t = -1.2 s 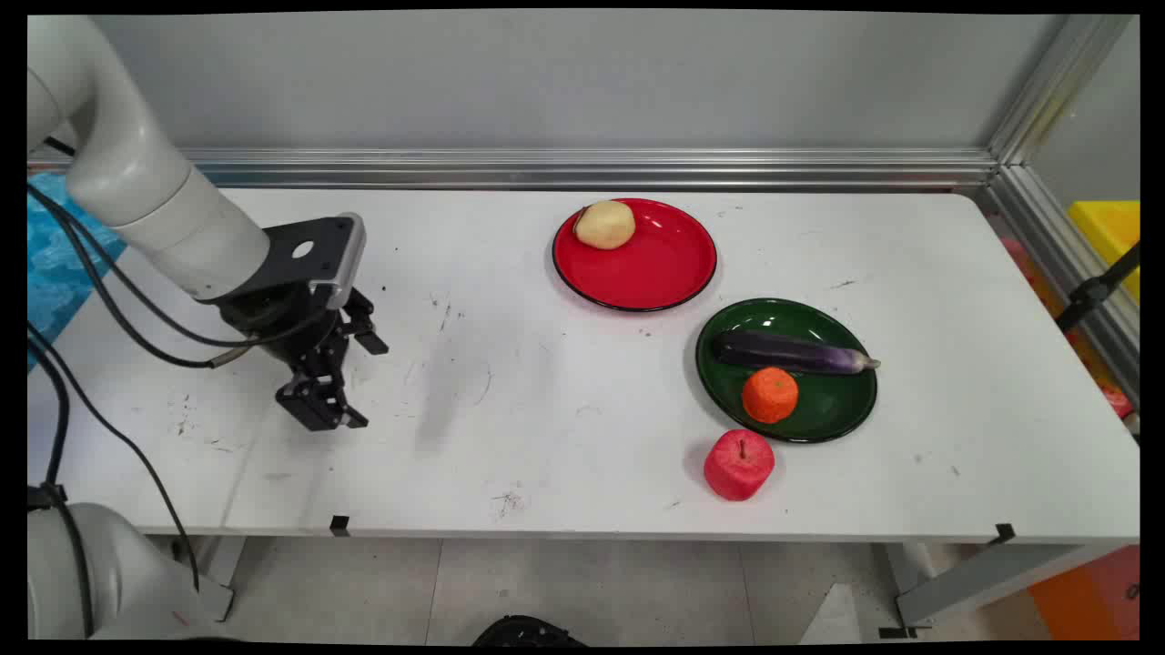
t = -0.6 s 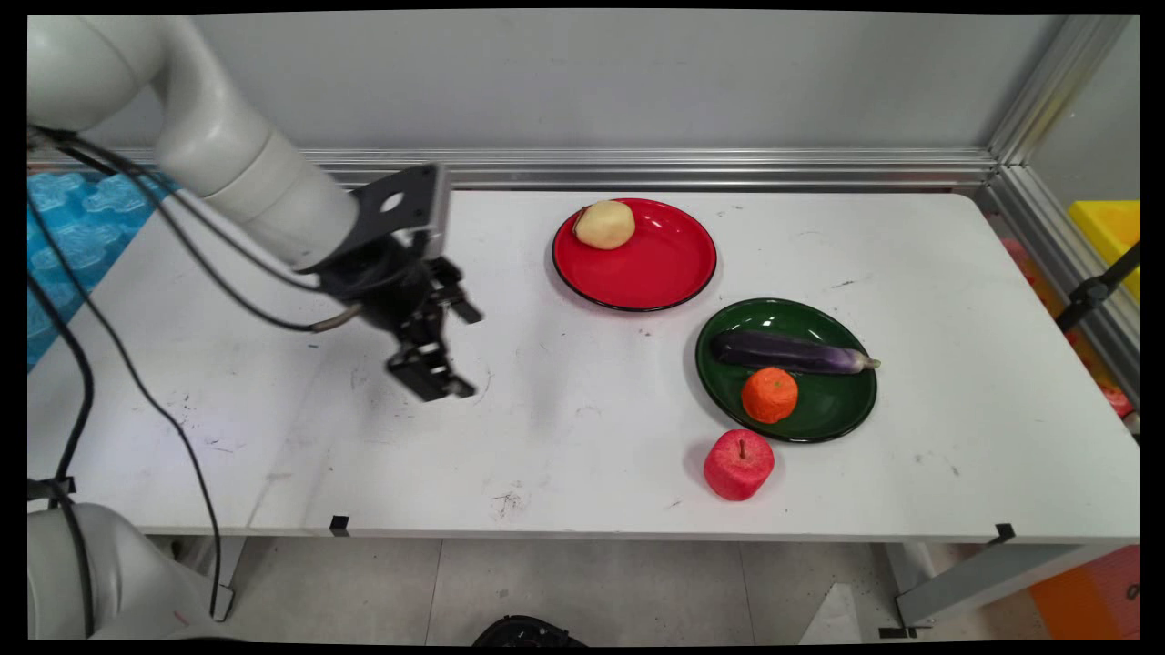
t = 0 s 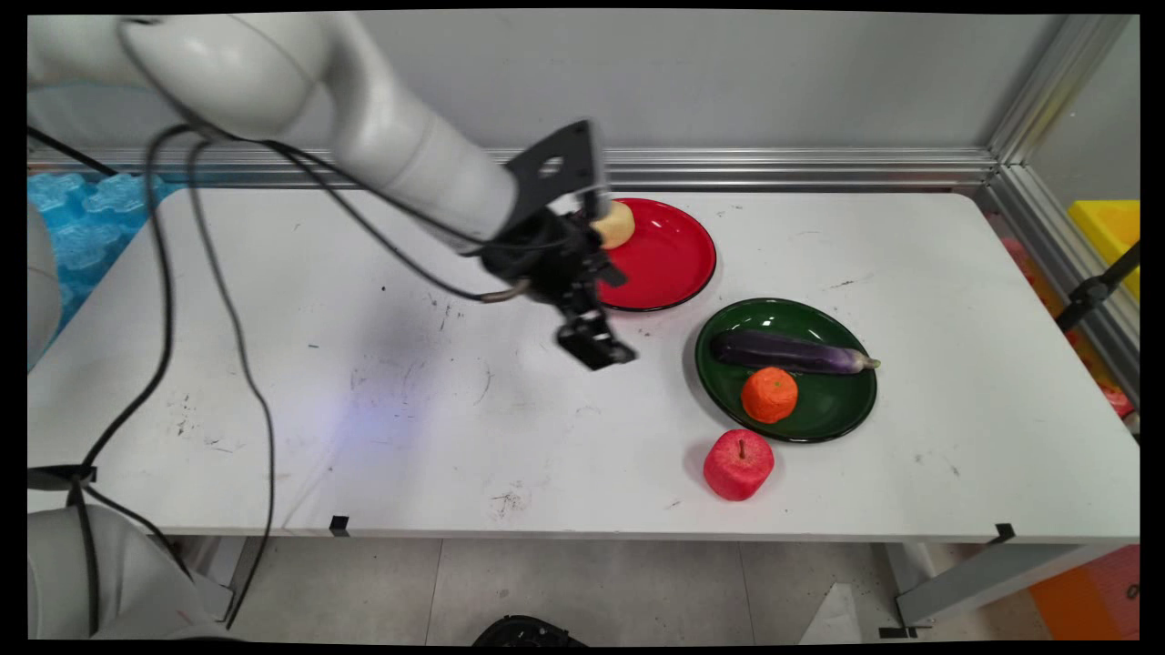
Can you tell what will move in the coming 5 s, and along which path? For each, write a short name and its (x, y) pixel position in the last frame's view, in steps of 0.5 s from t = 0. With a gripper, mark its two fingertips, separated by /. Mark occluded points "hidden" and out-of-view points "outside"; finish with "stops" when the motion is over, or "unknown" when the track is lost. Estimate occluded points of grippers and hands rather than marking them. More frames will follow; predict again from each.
orange fruit: (770, 395) (770, 395) (770, 395) (770, 395) (770, 395) (771, 395) (768, 371) (763, 334) (717, 278) (671, 234) (654, 221)
black robot gripper: (632, 357)/(624, 282) (711, 369)/(695, 294) (745, 381)/(730, 311) (758, 392)/(746, 330) (770, 404)/(762, 349) (778, 411)/(770, 364) (777, 388)/(768, 346) (772, 351)/(763, 310) (727, 293)/(719, 253) (681, 249)/(675, 213) (662, 235)/(658, 202)

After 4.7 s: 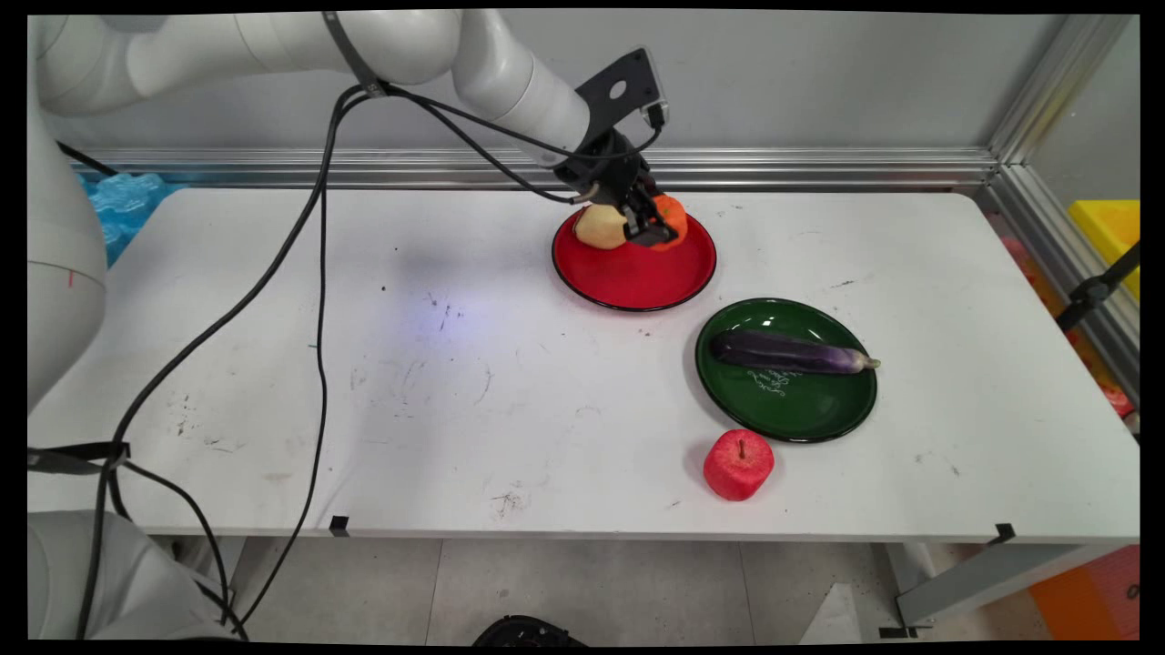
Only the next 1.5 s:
black robot gripper: (668, 237)/(663, 202) (659, 234)/(656, 202) (651, 238)/(649, 207) (646, 246)/(644, 215)

